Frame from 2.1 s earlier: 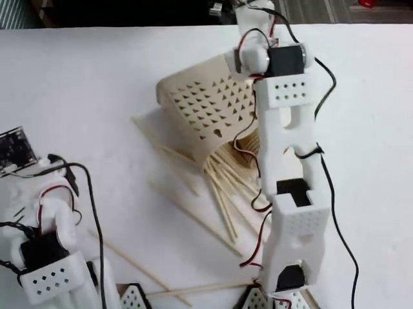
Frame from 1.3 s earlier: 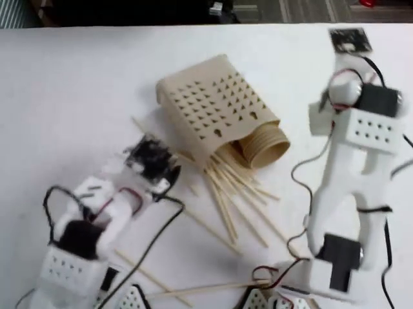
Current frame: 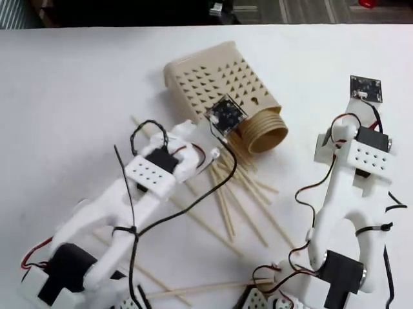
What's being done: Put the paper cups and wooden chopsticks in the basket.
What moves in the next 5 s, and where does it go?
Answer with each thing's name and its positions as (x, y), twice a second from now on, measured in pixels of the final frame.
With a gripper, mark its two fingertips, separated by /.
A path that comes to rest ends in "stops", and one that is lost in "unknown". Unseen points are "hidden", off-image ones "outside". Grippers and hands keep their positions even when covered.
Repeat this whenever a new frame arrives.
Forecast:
beige perforated basket: (221, 94) (221, 93) (221, 93) (221, 93) (237, 101) (240, 108) (221, 108) (218, 103) (218, 100) (218, 97) (218, 94)
stack of brown paper cups: (256, 120) (256, 119) (256, 119) (256, 119) (256, 138) (252, 154) (239, 140) (242, 112) (239, 108) (235, 104) (233, 101)
wooden chopstick: (217, 190) (217, 190) (217, 190) (217, 190) (216, 190) (214, 192) (203, 207) (205, 200) stops
wooden chopstick: (218, 187) (218, 187) (218, 187) (218, 187) (218, 187) (205, 192) (197, 196) (191, 200) stops
wooden chopstick: (235, 201) (235, 201) (235, 201) (235, 201) (232, 204) (217, 220) (201, 243) stops
wooden chopstick: (263, 209) (263, 209) (263, 209) (263, 209) (257, 214) (252, 229) (240, 251) (234, 247) stops
left gripper: (210, 143)/(200, 134) (206, 138)/(196, 131) (205, 142)/(193, 133) (204, 134)/(190, 126) (207, 129)/(197, 125) (203, 122)/(196, 119) (182, 106)/(174, 104) (179, 91)/(171, 89) (182, 87)/(174, 85) (184, 82)/(176, 81) (186, 79)/(178, 77)
right gripper: (329, 138)/(342, 142) (329, 138)/(342, 142) (329, 138)/(342, 142) (329, 138)/(342, 142) (329, 138)/(342, 142) (343, 140)/(356, 144) (356, 139)/(369, 144) (356, 139)/(369, 144) (355, 139)/(368, 144) (354, 139)/(367, 144) (340, 137)/(353, 141)

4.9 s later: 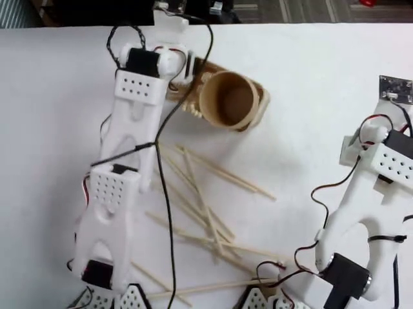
beige perforated basket: (218, 94) (218, 95) (218, 95) (218, 90) (226, 79) (231, 73) (231, 73) (232, 69) (234, 65) (235, 63) (236, 62)
stack of brown paper cups: (232, 101) (234, 102) (234, 102) (236, 95) (247, 80) (254, 73) (254, 73) (256, 63) (257, 52) (258, 46) (258, 41)
left gripper: (186, 79)/(178, 77) (188, 79)/(180, 78) (188, 80)/(181, 78) (188, 78)/(180, 76) (193, 71)/(184, 69) (195, 61)/(184, 59) (194, 52)/(177, 49) (175, 34)/(153, 31) (157, 16)/(128, 13) (122, 11)/(91, 11) (87, 6)/(55, 10)
right gripper: (354, 139)/(367, 144) (288, 131)/(300, 128) (248, 127)/(260, 122) (242, 119)/(255, 113) (243, 101)/(256, 97) (243, 93)/(256, 89) (243, 93)/(256, 89) (244, 89)/(257, 85) (245, 85)/(259, 81) (248, 85)/(261, 81) (250, 85)/(263, 81)

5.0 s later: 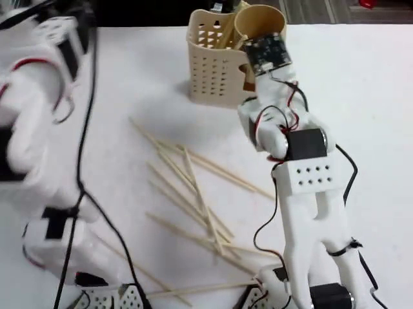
wooden chopstick: (165, 156) (165, 156) (165, 156) (165, 156) (167, 155) (171, 154) (174, 146) (184, 93) (197, 56) (214, 45) (227, 36)
wooden chopstick: (208, 167) (208, 167) (208, 167) hidden (204, 165) (195, 160) (187, 154) (186, 138) (187, 129) (191, 134) (194, 137)
wooden chopstick: (226, 174) (226, 174) hidden hidden (223, 175) hidden hidden hidden (210, 196) stops
wooden chopstick: (204, 200) (204, 200) (204, 200) (204, 200) (204, 200) (205, 200) (201, 197) (202, 182) (204, 172) (209, 172) (212, 171)
left gripper: (87, 6)/(55, 10) (36, 77)/(10, 88) (64, 141)/(38, 151) (71, 155)/(47, 166) stops
right gripper: (250, 85)/(263, 81) (213, 132)/(226, 125) (179, 170)/(192, 160) (168, 173)/(182, 160) (175, 169)/(187, 157) (180, 163)/(185, 158) (177, 151)/(183, 146) (185, 102)/(192, 98) (196, 65)/(203, 62) (211, 47)/(218, 45) (218, 43)/(226, 40)

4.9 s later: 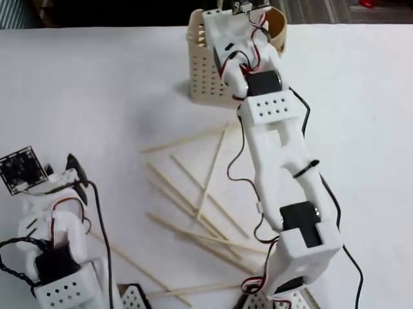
wooden chopstick: (227, 35) (226, 38) (225, 41) stops
wooden chopstick: (210, 196) (210, 196) (210, 196) (210, 196) (210, 196) (207, 196) (201, 196) (199, 199) hidden hidden hidden
wooden chopstick: (212, 171) (212, 171) (212, 171) (212, 171) (212, 171) (212, 171) (222, 173) (228, 174) stops
wooden chopstick: (188, 201) (188, 201) (188, 201) (188, 201) (188, 201) (194, 200) (197, 200) (199, 202) (201, 204) stops
wooden chopstick: (194, 219) (194, 219) (194, 219) (194, 219) (194, 219) (196, 210) (194, 203) stops
right gripper: (223, 32)/(230, 30) (200, 85)/(210, 79) (177, 137)/(189, 127) (154, 190)/(168, 175) (158, 195)/(172, 179) (171, 186)/(178, 178) (168, 173)/(173, 168) (165, 174)/(171, 168) (166, 168)/(172, 162) (164, 149)/(170, 144) (165, 113)/(170, 108)

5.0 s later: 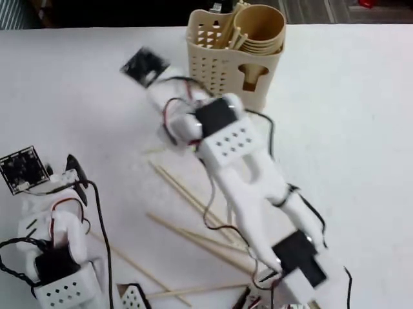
wooden chopstick: (201, 243) (201, 243) (201, 243) (201, 243) (201, 243) (201, 243) (201, 243) (201, 243) (200, 244) (191, 239) (177, 231)
wooden chopstick: (234, 248) (234, 248) (234, 248) (234, 248) (234, 248) (234, 248) (234, 248) (234, 248) (233, 247) (226, 240) (216, 230)
left gripper: (70, 154)/(48, 165) (70, 154)/(48, 165) (70, 154)/(48, 165) (83, 159)/(60, 165) (97, 164)/(72, 164) (130, 191)/(116, 181) (172, 230)/(174, 209) (195, 250)/(201, 232) (206, 251)/(209, 238) (202, 243)/(203, 236) (182, 215)/(181, 209)
right gripper: (165, 113)/(170, 108) (212, 26)/(219, 23) (221, 27)/(228, 24) (232, 64)/(242, 61) (244, 101)/(256, 97) (284, 116)/(298, 116) (332, 116)/(347, 121) (343, 118)/(357, 124) (351, 120)/(365, 126) stops

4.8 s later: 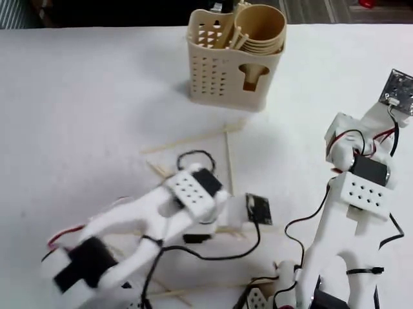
wooden chopstick: (177, 231) hidden (173, 64) hidden hidden hidden (221, 39) stops
wooden chopstick: (216, 230) hidden (185, 42) hidden hidden hidden (225, 36) stops
left gripper: (192, 234)/(192, 228) (166, 187)/(163, 181) (170, 93)/(164, 89) (184, 48)/(177, 45) (213, 25)/(203, 22) (225, 20)/(207, 16) (220, 48)/(204, 34) (216, 109)/(206, 90) (206, 150)/(201, 130) (197, 191)/(196, 169) (193, 212)/(194, 194)

